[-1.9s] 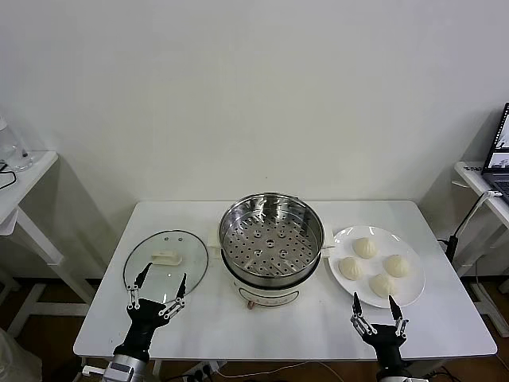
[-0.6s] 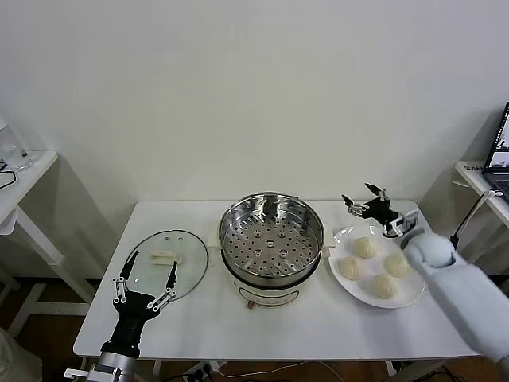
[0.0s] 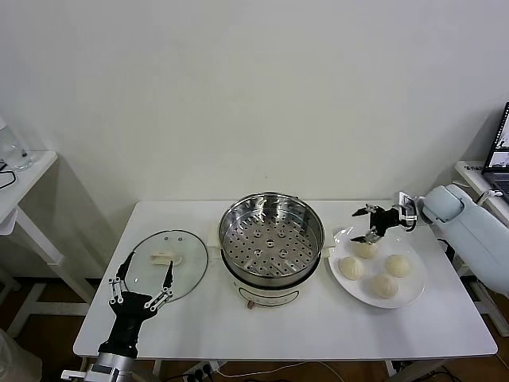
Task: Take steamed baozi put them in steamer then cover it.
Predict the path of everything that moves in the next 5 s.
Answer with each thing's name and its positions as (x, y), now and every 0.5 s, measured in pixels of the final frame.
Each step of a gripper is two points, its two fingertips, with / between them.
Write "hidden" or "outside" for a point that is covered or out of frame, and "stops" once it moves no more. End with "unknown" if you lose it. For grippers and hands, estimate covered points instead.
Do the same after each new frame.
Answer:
white baozi: (365, 247) (365, 247) (364, 243) (362, 238) (346, 217) (306, 195) (276, 209) (267, 220) stops
robot's left gripper: (131, 253)/(171, 261) (129, 255)/(170, 263) (125, 252)/(166, 260) (122, 250)/(164, 258) (124, 247)/(167, 255) (125, 245)/(168, 253) (123, 245)/(166, 252) (124, 245)/(167, 253) stops
robot's right gripper: (362, 223)/(363, 248) (367, 232)/(374, 256) (366, 236)/(373, 259) (364, 234)/(371, 252) (334, 193)/(347, 210) (284, 192)/(304, 202) (262, 212)/(283, 217) (257, 220)/(281, 224) (275, 203)/(303, 215) (347, 205)/(361, 231) (354, 238)/(363, 263)

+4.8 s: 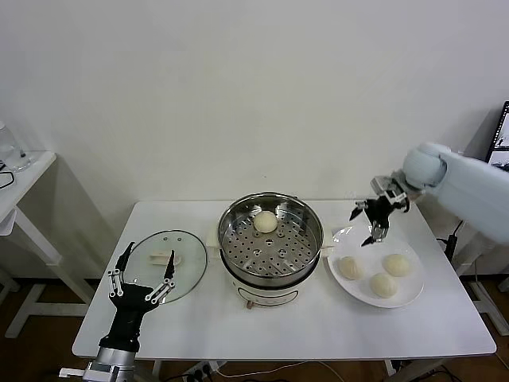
white baozi: (351, 267) (351, 267) (351, 267) (345, 248) (339, 223) (318, 214) (277, 226) (248, 238) (243, 244) stops
robot's right gripper: (355, 227)/(365, 253) (353, 247)/(361, 273) (349, 256)/(357, 280) (350, 256)/(357, 275) (346, 216)/(357, 235) (298, 203)/(311, 222) (258, 220)/(270, 238) (242, 233)/(254, 250) (237, 233)/(252, 255) (273, 212)/(290, 236) (364, 225)/(381, 251)

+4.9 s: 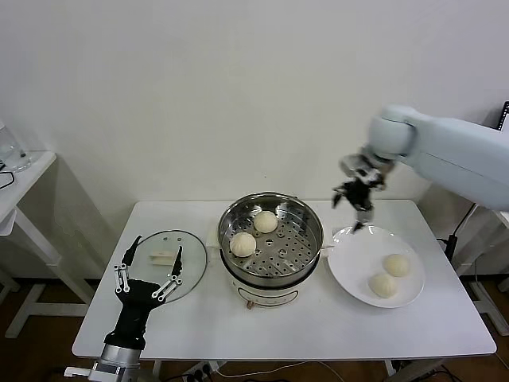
white baozi: (383, 285) (383, 285) (383, 285) (384, 284) (379, 271) (348, 220) (295, 229) (278, 253) (275, 264) stops
robot's left gripper: (137, 237)/(180, 247) (132, 240)/(175, 249) (130, 240)/(174, 250) (127, 239)/(170, 248) (127, 237)/(171, 246) (129, 236)/(174, 246) (127, 234)/(172, 244) (125, 234)/(170, 244) (122, 233)/(167, 242) (121, 233)/(166, 242) (126, 234)/(170, 243)
robot's right gripper: (352, 215)/(369, 241) (382, 253)/(398, 279) (382, 268)/(397, 295) (381, 274)/(394, 297) (377, 263)/(389, 283) (333, 206)/(351, 225) (278, 225)/(303, 233) (267, 257)/(292, 256) (263, 268)/(293, 263) (270, 244)/(301, 244) (347, 198)/(367, 221)

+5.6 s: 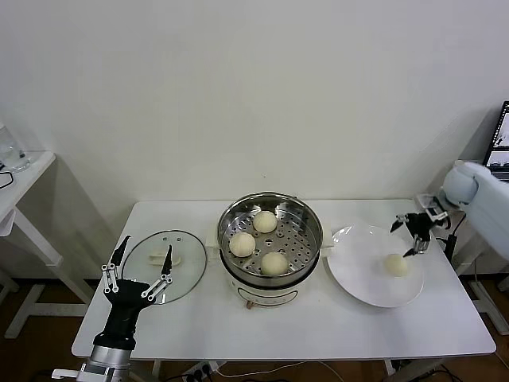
white baozi: (396, 265) (396, 265) (397, 261) (377, 242) (325, 210) (300, 223) (295, 234) (294, 238) stops
robot's left gripper: (126, 237)/(170, 246) (127, 238)/(171, 247) (126, 237)/(170, 246) (130, 235)/(174, 245) (133, 235)/(177, 245) (130, 233)/(174, 243) (128, 233)/(172, 243) (125, 232)/(169, 241) (125, 230)/(169, 240) (126, 227)/(166, 239) (132, 235)/(158, 251)
robot's right gripper: (396, 235)/(408, 261) (396, 251)/(407, 276) (396, 256)/(404, 275) (378, 222)/(388, 240) (320, 203)/(332, 222) (296, 216)/(308, 234) (291, 228)/(303, 246) (290, 225)/(306, 247) (277, 205)/(289, 234) (289, 132)/(271, 160) (370, 146)/(337, 157)

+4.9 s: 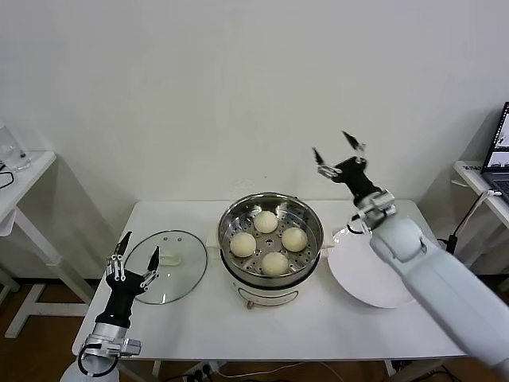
glass lid with white handle: (165, 267) (165, 267) (165, 267) (165, 267) (165, 267) (165, 267) (164, 267) (152, 253) (147, 221) (208, 211) (256, 226)
robot's left gripper: (129, 232)/(159, 247) (146, 250)/(159, 267) (153, 247)/(161, 263) (158, 243)/(164, 260) (159, 237)/(166, 254) (161, 233)/(167, 249) (161, 238)/(164, 245) (152, 236)/(153, 239) (127, 186)/(129, 189) (200, 176)/(202, 179) (250, 189)/(251, 192)
robot's right gripper: (355, 136)/(323, 150) (406, 198)/(372, 199) (408, 230)/(374, 229) (407, 239)/(374, 237) (405, 241)/(372, 239) (404, 242)/(371, 240) (404, 240)/(371, 239) (402, 240)/(369, 239) (398, 240)/(365, 239) (398, 242)/(365, 240) (400, 245)/(367, 242)

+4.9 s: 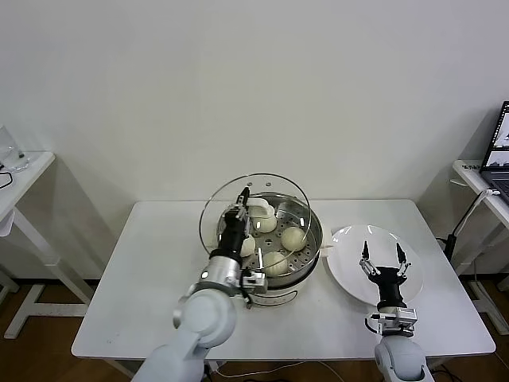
glass lid with white handle: (255, 225) (261, 227) (267, 229) (271, 231) stops
robot's left gripper: (246, 187)/(247, 190) (260, 195)/(261, 199) (266, 196)/(266, 200) (268, 198)/(268, 201) (268, 201)/(269, 204) (267, 202)/(267, 206) (266, 200)/(266, 209) (264, 201)/(265, 218) (243, 201)/(250, 227) (175, 193)/(202, 215) (152, 215)/(185, 229)

